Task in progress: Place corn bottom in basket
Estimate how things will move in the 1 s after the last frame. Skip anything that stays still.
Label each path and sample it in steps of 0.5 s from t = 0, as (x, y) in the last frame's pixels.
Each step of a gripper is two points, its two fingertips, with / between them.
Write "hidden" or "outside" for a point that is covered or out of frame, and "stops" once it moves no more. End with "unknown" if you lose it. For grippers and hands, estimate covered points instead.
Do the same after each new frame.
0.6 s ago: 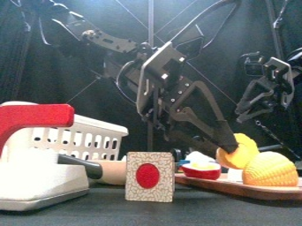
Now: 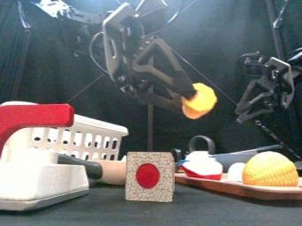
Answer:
yellow corn bottom: (199, 101) (128, 68) (99, 99)
left gripper: (193, 97)/(188, 109) (121, 62)/(118, 74) (94, 96)/(93, 105)

